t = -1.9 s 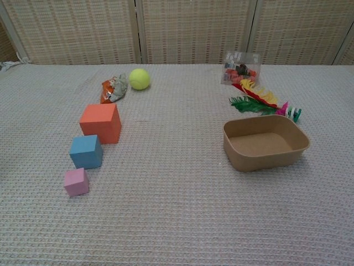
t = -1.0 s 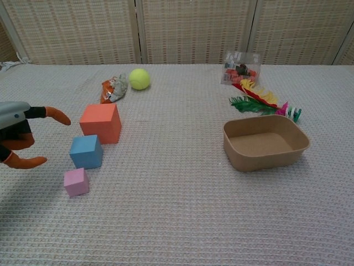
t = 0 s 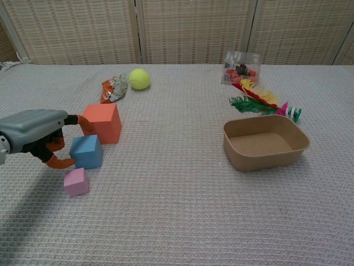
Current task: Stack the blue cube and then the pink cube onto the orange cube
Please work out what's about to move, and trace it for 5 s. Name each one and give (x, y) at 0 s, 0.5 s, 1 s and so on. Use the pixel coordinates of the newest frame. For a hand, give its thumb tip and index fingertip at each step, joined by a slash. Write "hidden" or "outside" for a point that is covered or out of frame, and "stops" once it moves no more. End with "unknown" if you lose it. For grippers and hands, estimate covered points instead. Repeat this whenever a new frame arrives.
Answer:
blue cube: (86, 152) (83, 147) (79, 135) (78, 101) (94, 94) (95, 101) stops
robot hand with orange fingertips: (75, 161)/(92, 131) (72, 156)/(88, 129) (68, 144)/(83, 119) (65, 108)/(80, 85) (84, 99)/(97, 78) (86, 106)/(100, 86) (86, 109)/(100, 89) (86, 109)/(104, 83) (62, 157)/(87, 120) (67, 194)/(92, 155) (78, 198)/(99, 161)

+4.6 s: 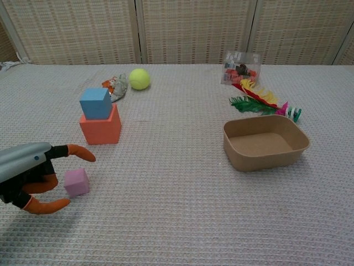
pink cube: (76, 182) (77, 182) (74, 180) (75, 182) (75, 182) (71, 176) (62, 142) (69, 87) (80, 79) (87, 83) (91, 86)
robot hand with orange fingertips: (70, 201)/(95, 161) (80, 197)/(101, 161) (78, 192)/(95, 159) (71, 191)/(87, 162) (66, 191)/(80, 168) (64, 183)/(73, 164) (55, 149)/(65, 131) (63, 92)/(71, 76) (75, 83)/(82, 67) (82, 87)/(88, 73) (86, 90)/(92, 76)

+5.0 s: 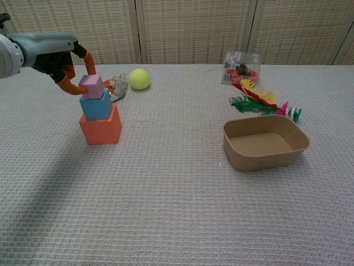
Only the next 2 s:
robot's left hand: (73, 78) (73, 80) (72, 81) (70, 82) (36, 85)

